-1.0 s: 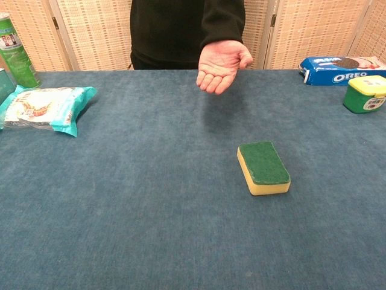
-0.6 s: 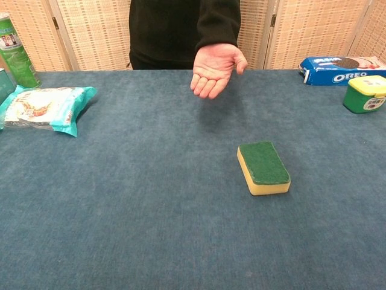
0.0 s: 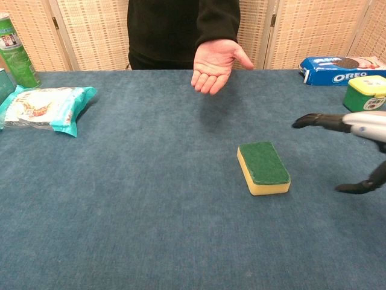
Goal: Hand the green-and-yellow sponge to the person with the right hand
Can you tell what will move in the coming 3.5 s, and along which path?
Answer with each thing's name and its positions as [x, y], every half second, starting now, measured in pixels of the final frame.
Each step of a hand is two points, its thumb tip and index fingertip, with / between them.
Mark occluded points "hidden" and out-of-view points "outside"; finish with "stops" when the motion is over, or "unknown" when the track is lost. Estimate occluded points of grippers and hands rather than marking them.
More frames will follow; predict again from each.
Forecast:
green-and-yellow sponge: [264, 169] [264, 169] [262, 163] [272, 91] [239, 32] [224, 57] stops
right robot hand: [336, 188]/[293, 126] [267, 188]/[230, 137] [259, 180]/[239, 156] [268, 108]/[250, 81] [232, 47]/[217, 19] [242, 74]/[211, 22] [274, 78]/[236, 16] outside
human hand on the left: [252, 68]/[212, 94] [255, 67]/[215, 94] [256, 68]/[216, 96] [261, 67]/[220, 95] [263, 65]/[224, 93] [252, 66]/[220, 89] [247, 65]/[220, 92] [247, 65]/[221, 91]

